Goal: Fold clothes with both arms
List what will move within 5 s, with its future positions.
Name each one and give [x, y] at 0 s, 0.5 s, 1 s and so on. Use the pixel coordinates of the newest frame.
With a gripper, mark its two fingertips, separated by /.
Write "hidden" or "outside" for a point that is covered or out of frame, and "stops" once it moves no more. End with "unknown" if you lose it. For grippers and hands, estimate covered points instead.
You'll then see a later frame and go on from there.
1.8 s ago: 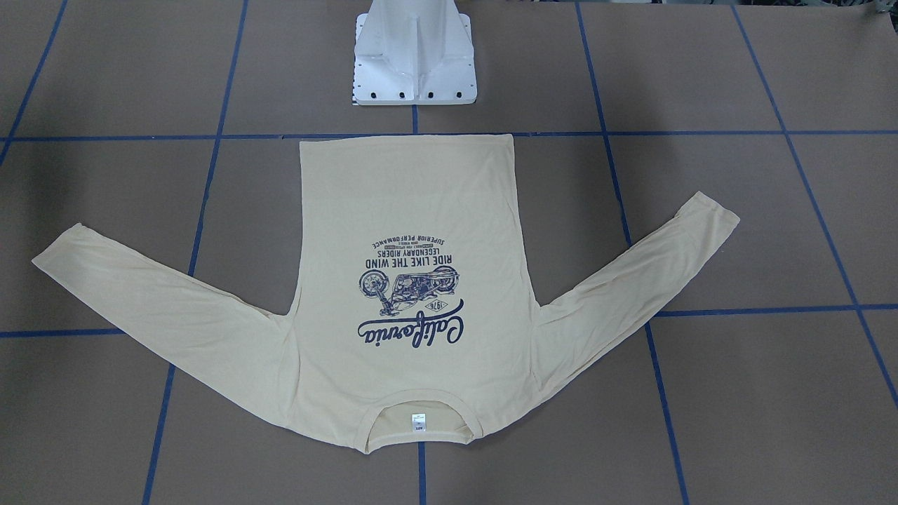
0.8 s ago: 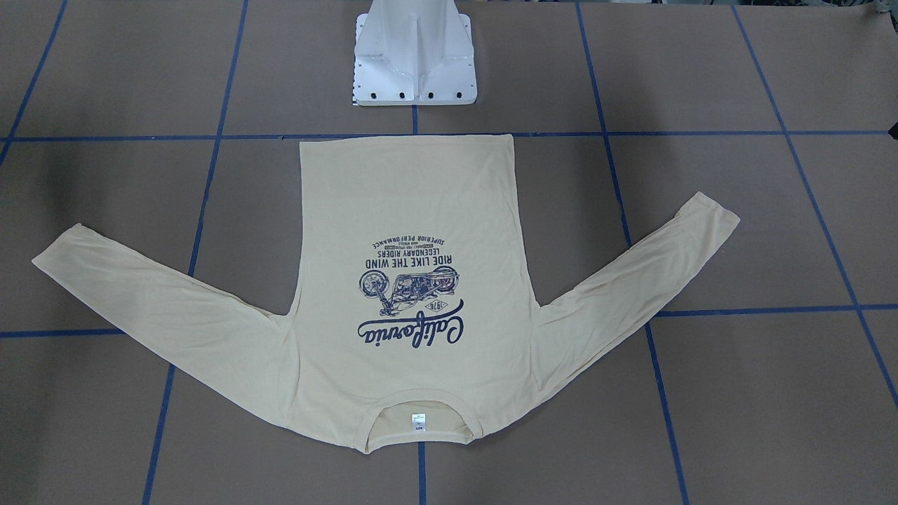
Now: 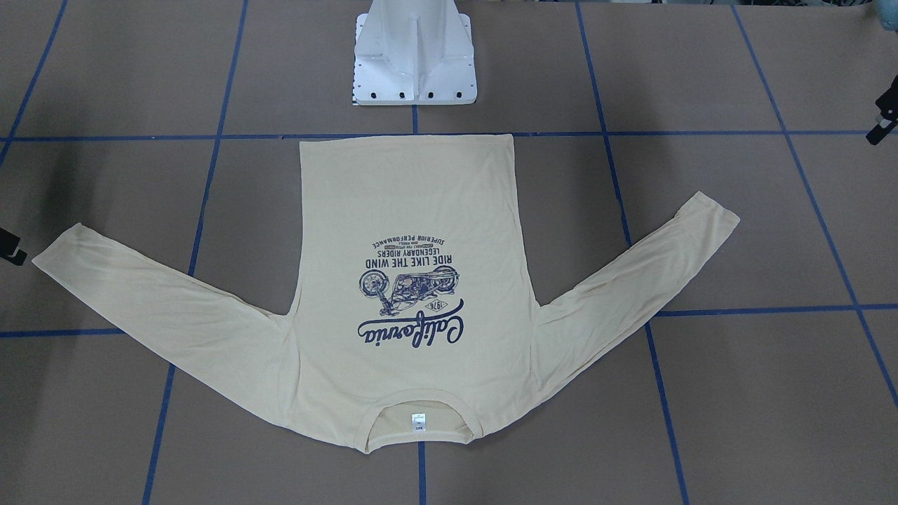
cream long-sleeve printed shirt: [403, 299] [403, 299] [403, 299] [403, 299] [403, 299] [403, 299] [405, 299] [409, 299] [421, 298] [433, 298] [440, 297]
robot's right gripper: [23, 261]/outside [41, 262]/outside [57, 258]/[9, 255] [61, 258]/[13, 254] [60, 258]/[16, 255] [53, 260]/[33, 259] [54, 260]/[53, 260] [102, 262]/[101, 262] [283, 297]/[282, 297] [429, 284]/[428, 284] [512, 275]/[511, 275]

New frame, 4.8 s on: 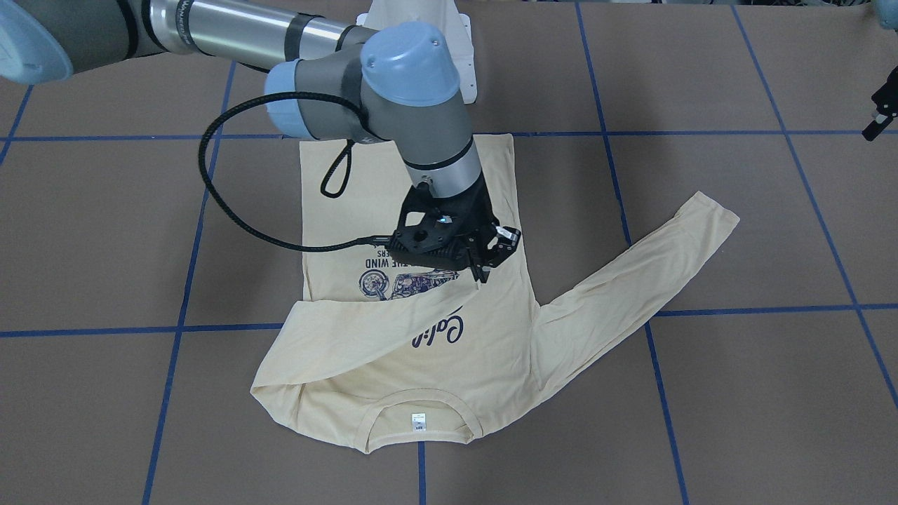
robot's left gripper: outside/[868, 140] outside/[865, 145] [855, 182]/[805, 167] [813, 208]/[766, 195] [763, 221]/[730, 211] [745, 220]/[724, 214] [746, 223]/[725, 218] [745, 225]/[726, 220] [736, 224]/[731, 223] [704, 214]/[704, 214] [577, 236]/[577, 236]
robot's right gripper: [481, 279]/[480, 279] [530, 275]/[527, 275] [582, 272]/[530, 267] [487, 227]/[433, 222] [431, 212]/[380, 209] [426, 214]/[375, 211] [425, 215]/[375, 211] [426, 214]/[376, 210] [425, 214]/[374, 210] [344, 240]/[294, 233] [199, 272]/[146, 262]

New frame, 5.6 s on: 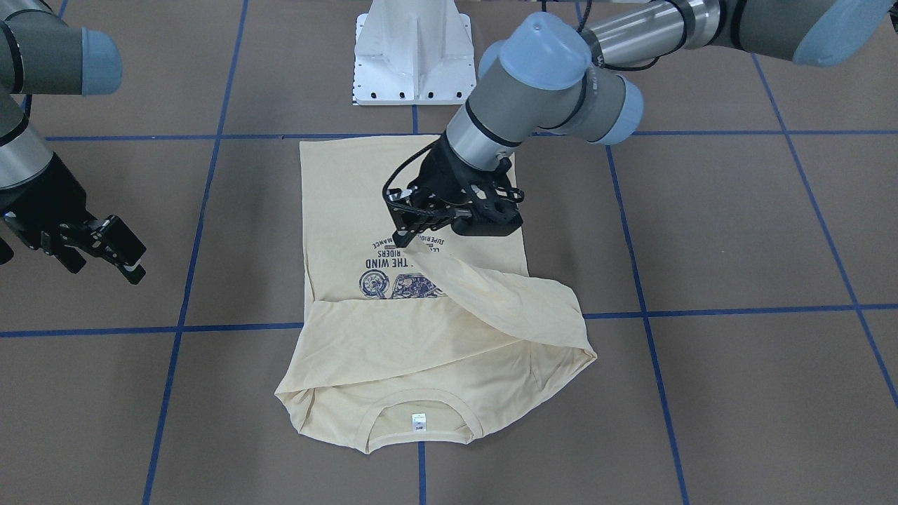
robot's left gripper: [401, 244]/[401, 244] [336, 237]/[335, 237] [327, 239]/[327, 239] [337, 235]/[307, 234] [389, 201]/[345, 196] [427, 192]/[386, 187] [433, 194]/[393, 190] stops
robot's right gripper: [139, 280]/[84, 270] [131, 279]/[74, 270] [131, 279]/[75, 270] [147, 275]/[92, 267] [270, 234]/[227, 227] [329, 178]/[295, 168] [329, 161]/[295, 151] [325, 157]/[293, 147] [319, 155]/[296, 147] [313, 149]/[295, 144] [311, 148]/[296, 143]

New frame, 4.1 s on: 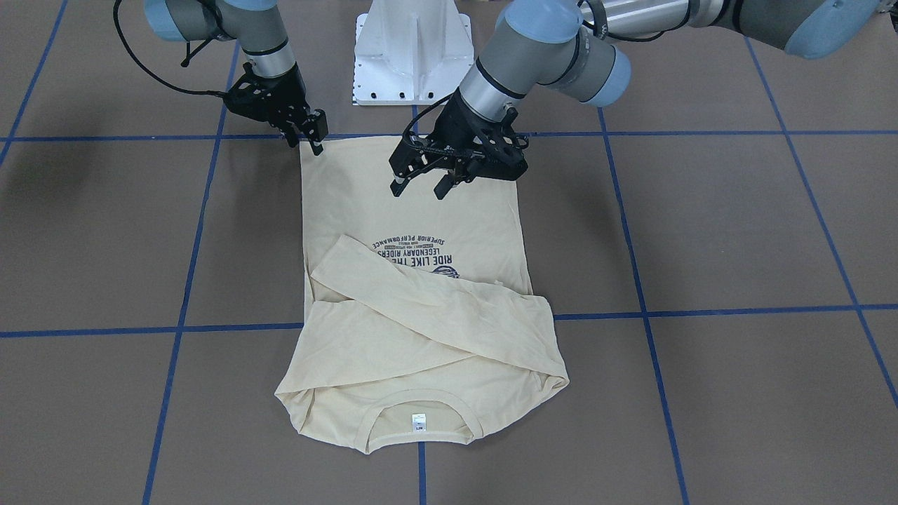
cream long-sleeve printed shirt: [418, 297] [418, 297] [418, 297] [418, 297] [417, 296] [417, 296] [417, 296] [416, 294] [416, 289] [414, 278] [411, 262]
robot's left gripper: [435, 197]/[394, 193] [435, 197]/[394, 193] [436, 198]/[396, 194] [441, 199]/[402, 197] [477, 176]/[444, 181] [505, 139]/[478, 146] [512, 136]/[489, 143] [509, 139]/[497, 143] [502, 129]/[501, 129] [499, 104]/[499, 104] [491, 82]/[491, 82]
robot's right gripper: [319, 154]/[296, 147] [312, 149]/[295, 143] [311, 148]/[297, 143] [305, 144]/[305, 144] [299, 134]/[299, 134] [298, 132]/[298, 132] [298, 132]/[298, 132] [298, 132]/[298, 132] [302, 128]/[302, 127] [310, 98]/[310, 98] [304, 98]/[304, 98]

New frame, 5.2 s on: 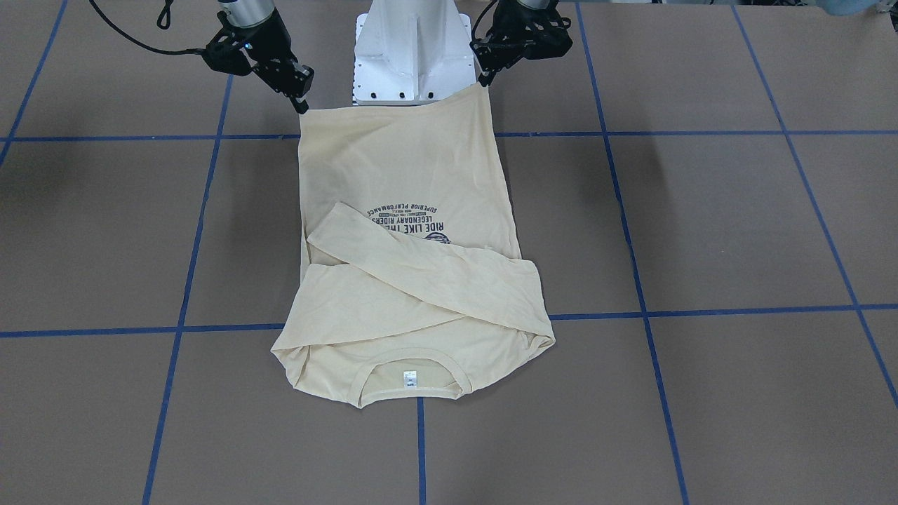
cream long-sleeve printed shirt: [410, 257] [410, 277] [411, 298] [411, 303] stops
robot's left gripper: [483, 86]/[482, 86] [495, 159]/[495, 159] [536, 210]/[536, 210] [539, 258]/[539, 258] [543, 303]/[543, 303] [544, 327]/[544, 327] [546, 333]/[544, 333] [551, 333]/[540, 335] [543, 317]/[531, 319] [545, 309]/[533, 311] [544, 309]/[531, 310]
robot's right gripper: [305, 115]/[305, 115] [287, 210]/[287, 210] [251, 283]/[251, 283] [266, 327]/[265, 327] [269, 347]/[269, 347] [274, 348]/[273, 348] [280, 351]/[276, 349] [308, 361]/[271, 346] [288, 302]/[246, 283] [293, 251]/[266, 227] [297, 240]/[275, 217]

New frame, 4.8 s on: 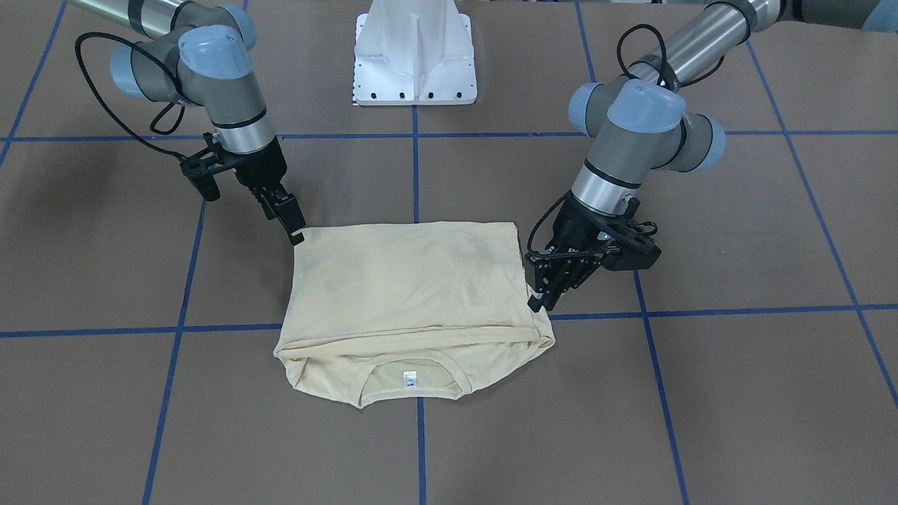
cream long-sleeve printed shirt: [410, 307] [410, 307] [410, 307] [410, 307] [408, 302] [393, 274] [377, 246] [366, 220] [359, 197] [356, 187] [356, 187]
robot's left gripper: [544, 309]/[532, 310] [545, 310]/[533, 311] [549, 310]/[537, 311] [552, 309]/[540, 311] [559, 311]/[547, 313] [562, 311]/[551, 312] [559, 309]/[548, 310] [541, 284]/[530, 284] [522, 223]/[507, 226] [499, 190]/[483, 195] [488, 181]/[473, 186]
robot's right gripper: [298, 244]/[275, 220] [305, 236]/[283, 214] [313, 235]/[292, 216] [312, 237]/[299, 225] [302, 235]/[302, 235] [292, 219]/[292, 219] [300, 157]/[300, 157] [320, 77]/[319, 77] [320, 90]/[304, 81] [315, 144]/[291, 126] [306, 165]/[277, 149]

